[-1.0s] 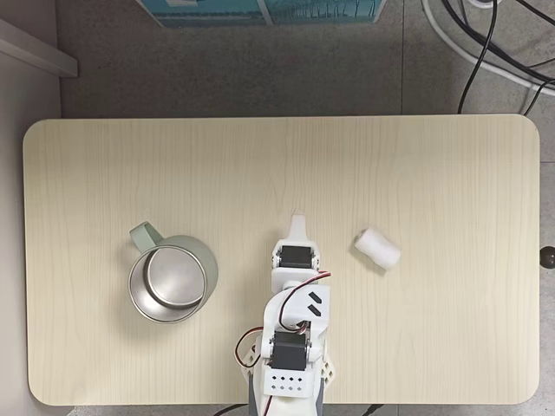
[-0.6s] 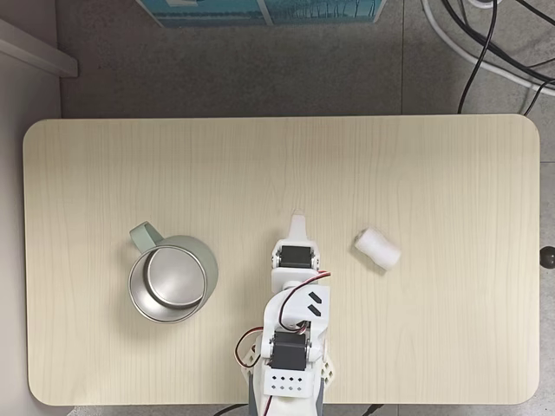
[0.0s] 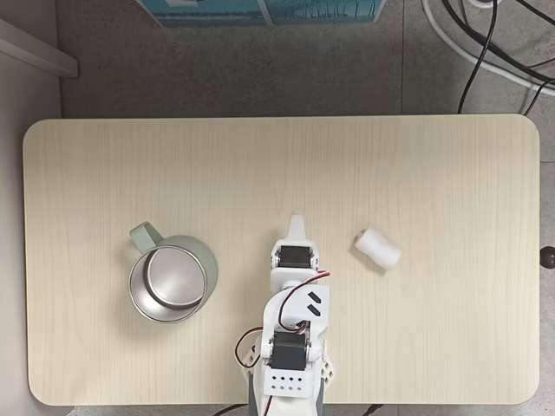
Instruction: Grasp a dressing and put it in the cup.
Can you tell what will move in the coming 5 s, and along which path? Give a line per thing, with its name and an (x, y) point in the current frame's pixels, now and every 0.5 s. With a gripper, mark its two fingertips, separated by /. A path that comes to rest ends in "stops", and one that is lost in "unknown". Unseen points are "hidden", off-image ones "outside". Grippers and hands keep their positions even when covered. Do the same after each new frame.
white gauze dressing roll: (377, 249) (377, 249) (377, 249) (377, 249) hidden (377, 249) (377, 249) (378, 250) hidden (323, 224) (212, 242)
white robot gripper: (297, 214)/(297, 210) (301, 209)/(300, 213) (317, 232)/(316, 238) (361, 218)/(356, 232) (386, 210)/(373, 242) (398, 217)/(378, 255) (387, 228)/(370, 262) (386, 238)/(375, 260) (384, 233)/(374, 253) (328, 217)/(325, 237) (204, 235)/(213, 251)

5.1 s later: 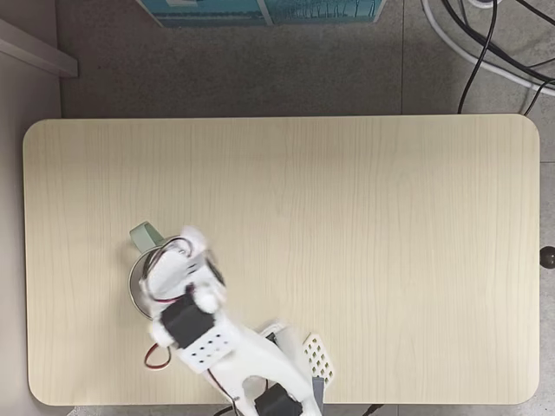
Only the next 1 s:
white gauze dressing roll: (185, 246) (163, 267) (169, 276)
white robot gripper: (175, 240)/(187, 256) (156, 260)/(172, 274) (161, 268)/(176, 282)

